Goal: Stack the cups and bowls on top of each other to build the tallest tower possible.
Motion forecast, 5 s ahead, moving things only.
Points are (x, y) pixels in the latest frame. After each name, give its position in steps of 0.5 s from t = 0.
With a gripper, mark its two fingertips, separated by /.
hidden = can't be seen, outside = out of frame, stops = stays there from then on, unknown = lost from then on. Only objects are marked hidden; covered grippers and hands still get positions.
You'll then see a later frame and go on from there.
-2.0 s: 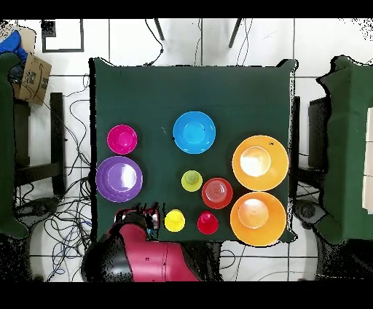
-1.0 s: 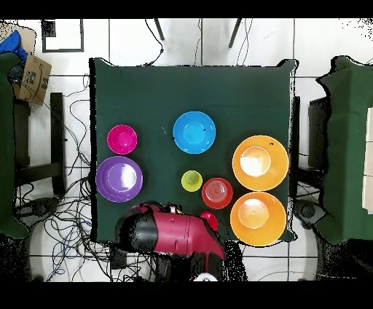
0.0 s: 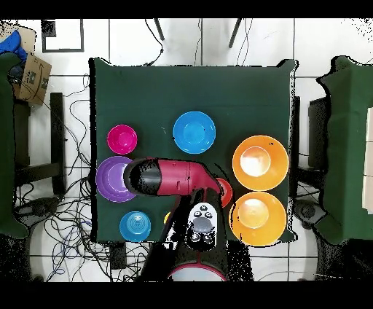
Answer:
gripper: (163, 168)/(175, 168) (162, 166)/(173, 166) (153, 179)/(164, 179) (152, 190)/(163, 190) (147, 190)/(158, 190) (133, 192)/(143, 193) (138, 185)/(149, 186) (143, 179)/(153, 181) (141, 181)/(151, 183) (139, 184)/(149, 185) (137, 184)/(148, 185)

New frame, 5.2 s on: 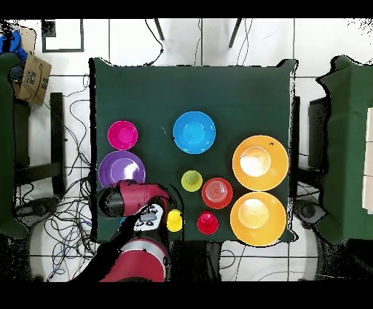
purple bowl: (122, 173) (122, 173) (122, 173) (122, 177) (123, 181) (123, 181) (123, 179) (122, 174) (121, 172) stops
gripper: (136, 183)/(146, 184) (134, 183)/(145, 184) (135, 186)/(145, 188) (135, 188)/(145, 190) (135, 189)/(145, 190) (135, 189)/(145, 190) (135, 189)/(145, 190) (131, 185)/(141, 187) (129, 180)/(139, 182) (127, 173)/(138, 175) (127, 170)/(138, 172)

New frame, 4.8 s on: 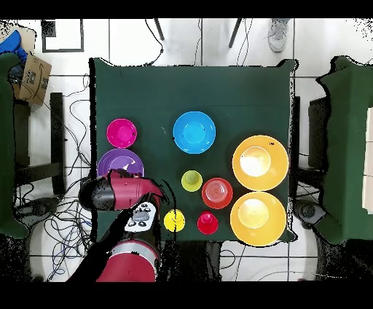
gripper: (127, 171)/(138, 173) (127, 170)/(138, 172) (128, 170)/(139, 172) (130, 169)/(140, 171) (132, 169)/(143, 171) (135, 168)/(146, 171) (137, 170)/(147, 172) (138, 171)/(149, 173) (139, 165)/(150, 168) (141, 169)/(141, 169) (140, 170)/(140, 170)

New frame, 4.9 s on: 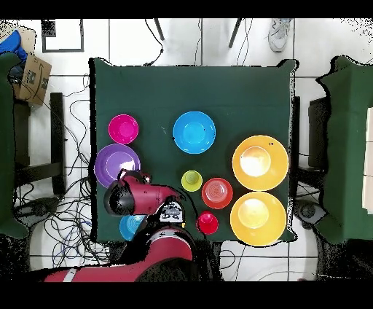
purple bowl: (118, 167) (116, 167) (118, 169) (121, 168) (128, 160) (146, 146) (164, 136) (174, 132) (172, 136) (173, 134) (173, 125)
gripper: (140, 170)/(140, 170) (137, 172)/(137, 172) (136, 176)/(136, 176) (140, 176)/(140, 176) (147, 169)/(147, 169) (166, 156)/(166, 156) (188, 144)/(188, 144) (198, 138)/(198, 138) (193, 141)/(193, 141) (195, 138)/(195, 138) (195, 128)/(195, 128)

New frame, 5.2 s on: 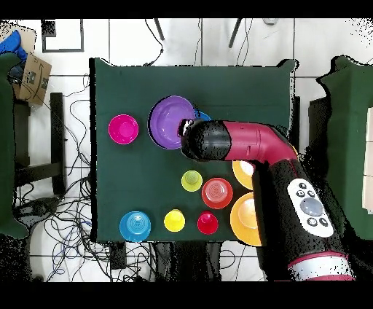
purple bowl: (173, 122) (184, 128) (198, 135) (197, 135) (191, 136) (191, 135) (190, 134) (190, 134) (195, 136) stops
gripper: (196, 127)/(196, 127) (207, 132)/(207, 132) (220, 139)/(220, 139) (218, 140)/(218, 140) (212, 142)/(212, 142) (211, 142)/(211, 142) (211, 141)/(211, 141) (211, 141)/(211, 141) (207, 145)/(215, 147) (204, 141)/(216, 143) (203, 140)/(214, 142)

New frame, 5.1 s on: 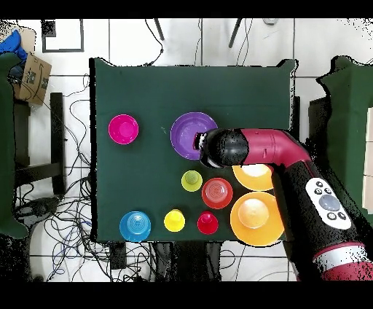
gripper: (203, 140)/(214, 142) (203, 140)/(214, 142) (204, 139)/(216, 141) (204, 141)/(216, 142) (204, 144)/(215, 145) (204, 145)/(215, 146) (204, 144)/(216, 145) (203, 144)/(214, 145) (184, 151)/(196, 150) (177, 160)/(188, 159) (184, 160)/(195, 158)

